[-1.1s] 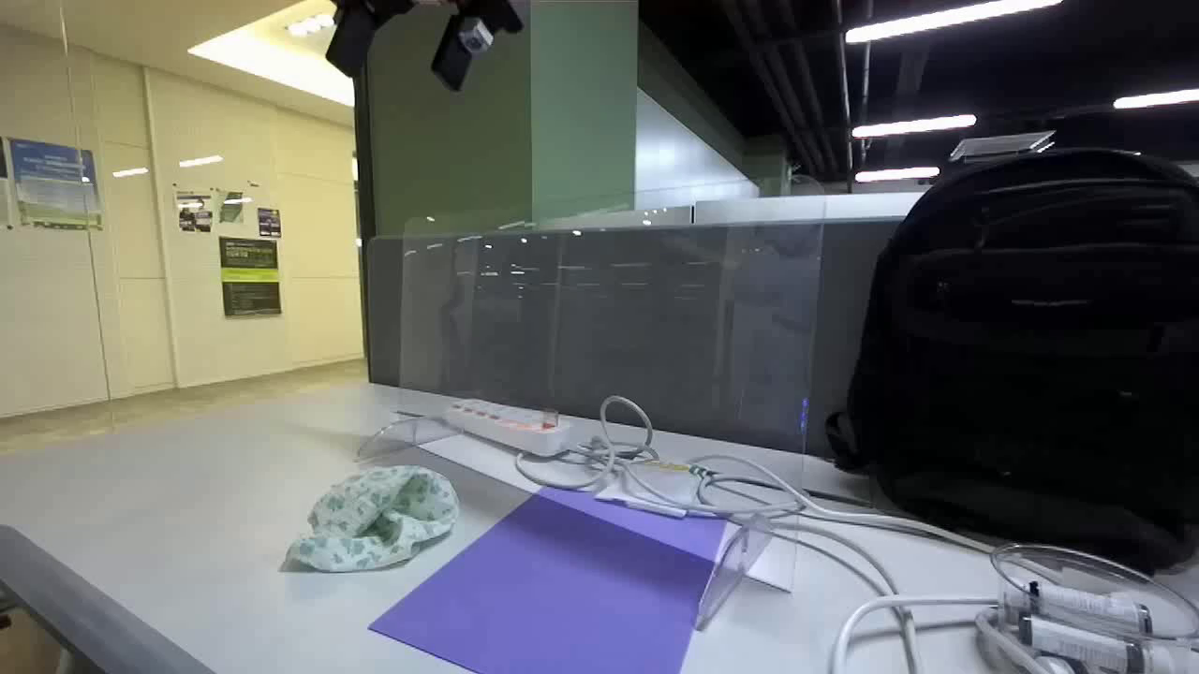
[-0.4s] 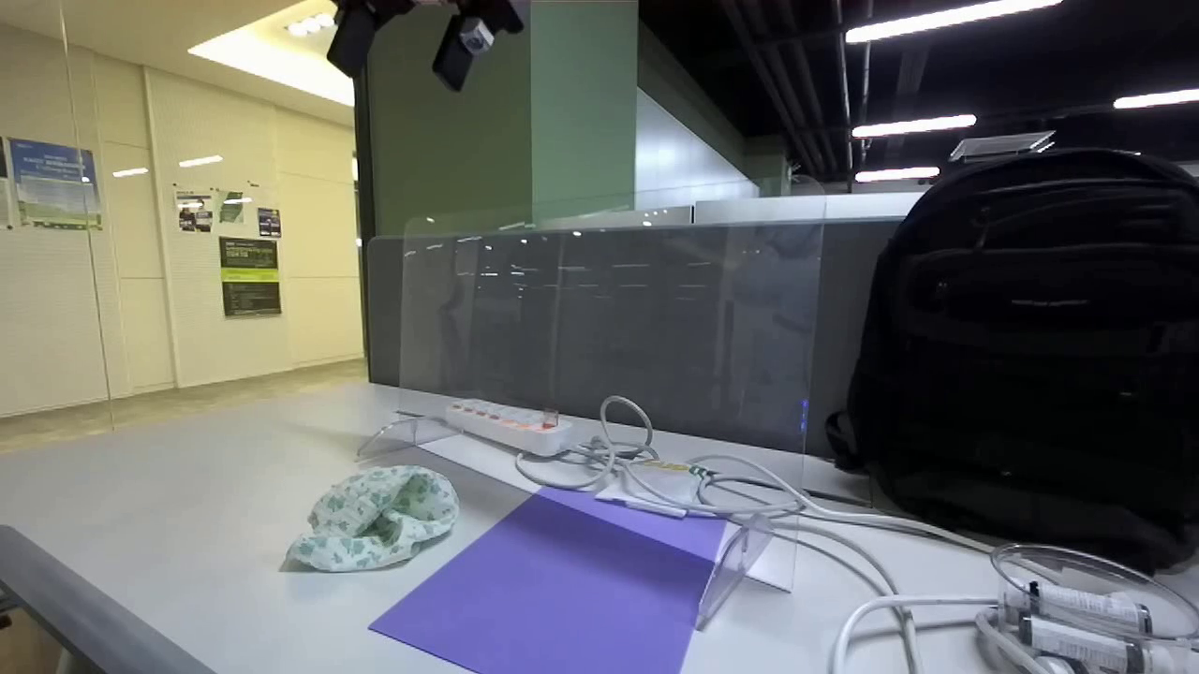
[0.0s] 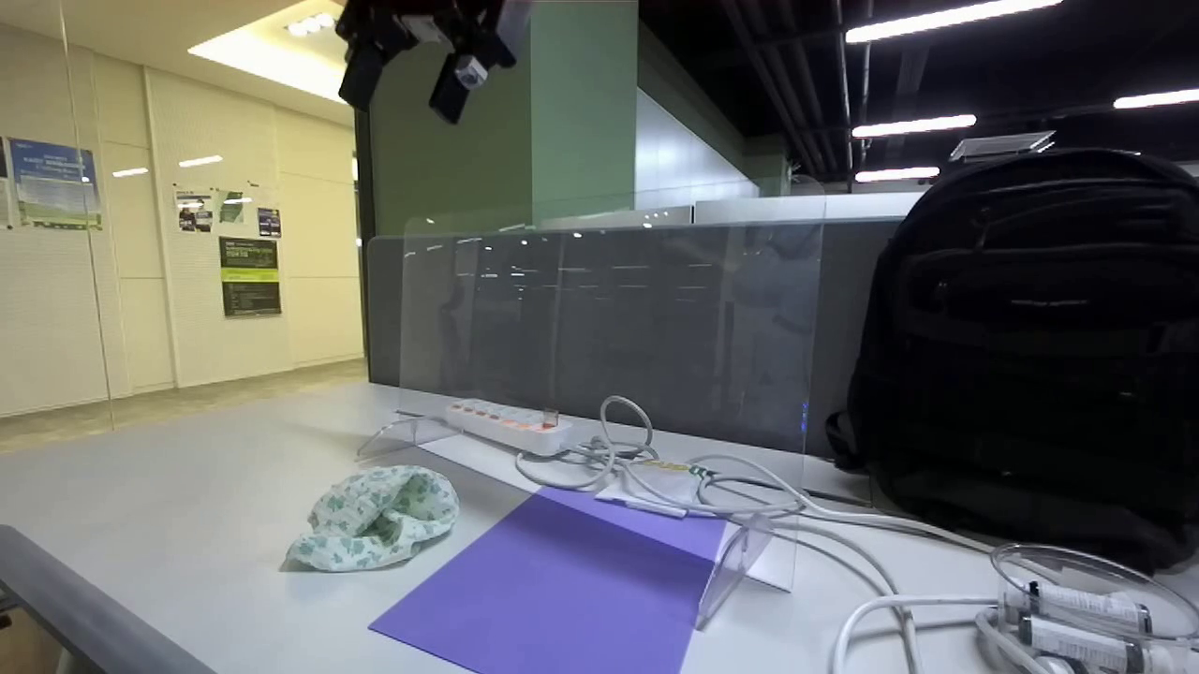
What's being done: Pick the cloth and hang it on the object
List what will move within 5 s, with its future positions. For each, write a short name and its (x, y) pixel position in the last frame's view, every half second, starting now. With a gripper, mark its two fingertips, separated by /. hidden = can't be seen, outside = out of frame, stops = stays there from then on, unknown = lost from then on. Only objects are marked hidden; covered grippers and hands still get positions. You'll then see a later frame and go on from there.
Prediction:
gripper: (443, 121)/(359, 111) (445, 258)/(393, 249) (384, 341)/(341, 326) (399, 354)/(351, 342) (402, 387)/(344, 384) (403, 429)/(344, 428) (378, 482)/(324, 472) (375, 511)/(324, 493) (387, 519)/(336, 502) (370, 522)/(344, 514) (363, 516)/(363, 516)

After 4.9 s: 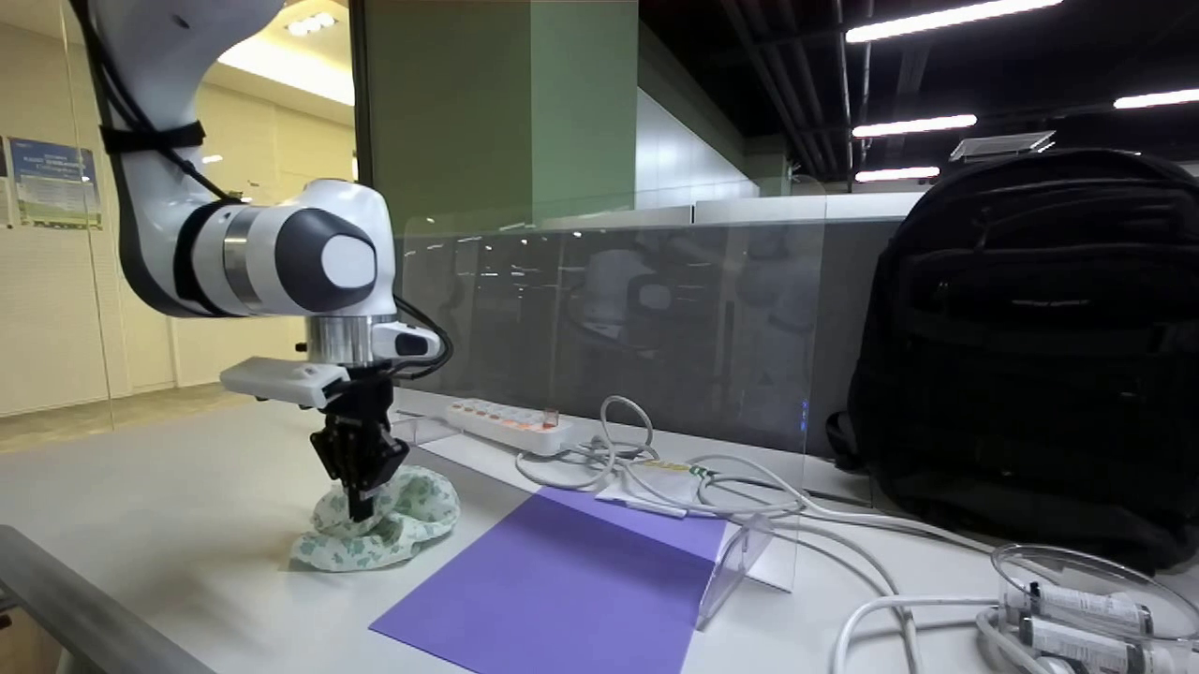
green patterned cloth: (380, 519) (385, 506) (393, 453) (436, 367) (459, 308) (473, 263) (487, 217) (520, 241) (528, 259) stops
gripper: (363, 517)/(362, 517) (384, 459)/(383, 459) (398, 348)/(397, 348) (423, 240)/(423, 240) (425, 221)/(424, 221) (445, 188)/(444, 188) (504, 109)/(503, 109) (561, 130)/(560, 130) (580, 162)/(567, 167) (591, 148)/(555, 163) (588, 141)/(544, 159)

